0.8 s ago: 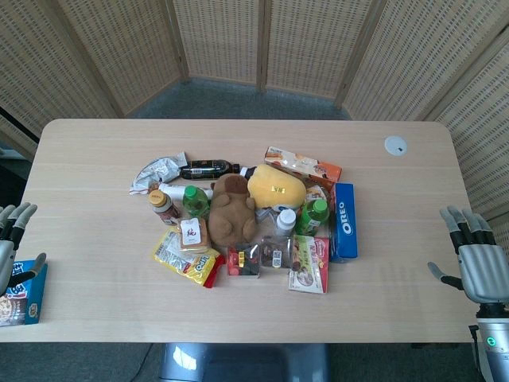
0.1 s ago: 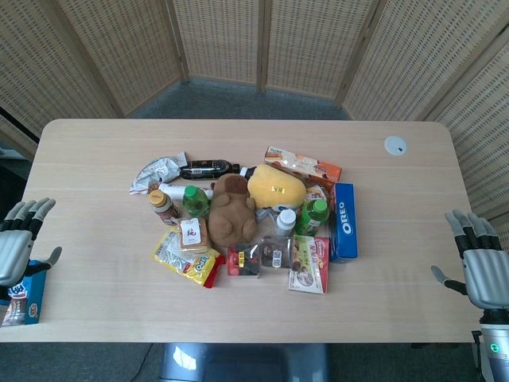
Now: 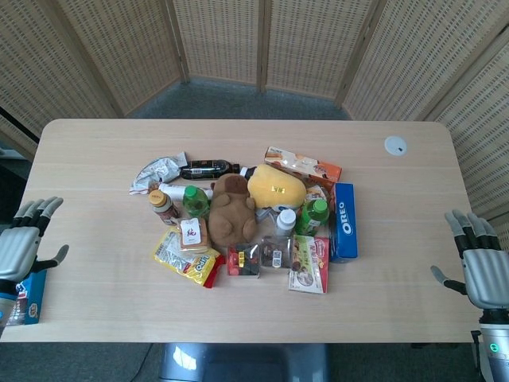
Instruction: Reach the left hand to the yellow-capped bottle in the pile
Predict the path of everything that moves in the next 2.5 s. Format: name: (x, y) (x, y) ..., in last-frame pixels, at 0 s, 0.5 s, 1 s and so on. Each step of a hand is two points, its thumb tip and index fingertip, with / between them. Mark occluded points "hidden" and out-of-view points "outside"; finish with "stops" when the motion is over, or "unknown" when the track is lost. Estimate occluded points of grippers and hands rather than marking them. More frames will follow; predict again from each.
yellow-capped bottle: (165, 208) (165, 208) (165, 208) (167, 207) (161, 208) (142, 198)
dark sauce bottle: (208, 169) (208, 169) (208, 169) (208, 165) (208, 159) (209, 152)
left robot hand: (67, 246)/(61, 199) (118, 233)/(115, 190) (156, 226)/(147, 181) (175, 223)/(162, 182) (175, 213)/(170, 190) (157, 200)/(150, 182)
right robot hand: (433, 267)/(447, 214) (446, 271)/(464, 218) (451, 273)/(470, 220) (458, 276)/(480, 223) (454, 276)/(475, 223) (449, 275)/(468, 222)

